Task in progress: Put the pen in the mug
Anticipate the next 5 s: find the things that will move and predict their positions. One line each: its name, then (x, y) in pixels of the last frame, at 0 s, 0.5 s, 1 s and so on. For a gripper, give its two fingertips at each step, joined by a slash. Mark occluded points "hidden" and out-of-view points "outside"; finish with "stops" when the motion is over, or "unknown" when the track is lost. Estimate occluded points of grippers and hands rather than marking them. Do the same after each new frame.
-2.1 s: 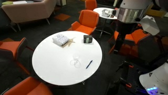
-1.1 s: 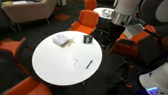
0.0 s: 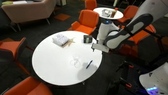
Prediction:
gripper: (102, 53)/(94, 51) (96, 59)/(89, 55) (94, 62)/(88, 59) (95, 63)/(89, 61) (93, 62)/(90, 60) (91, 61)/(91, 61) (91, 61)/(91, 61) (90, 57)/(89, 57) (95, 61)/(89, 59) (94, 62)/(91, 61) (93, 61)/(91, 60)

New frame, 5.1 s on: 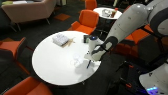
blue pen: (89, 64) (89, 64) (89, 64) (89, 62) (88, 57) (88, 53) hidden hidden hidden hidden hidden
gripper: (93, 61)/(91, 60) (94, 61)/(88, 59) (92, 61)/(89, 60) (90, 60)/(89, 60) (89, 56)/(89, 55) (89, 47)/(88, 47) (86, 43)/(85, 43) (84, 43)/(83, 43) (79, 44)/(79, 44) (76, 47)/(75, 47) (75, 49)/(75, 49)

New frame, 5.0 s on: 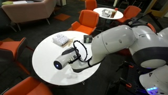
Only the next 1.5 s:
gripper: (75, 49)/(75, 49) (76, 50)/(76, 50) (78, 50)/(74, 50) (79, 48)/(72, 48)

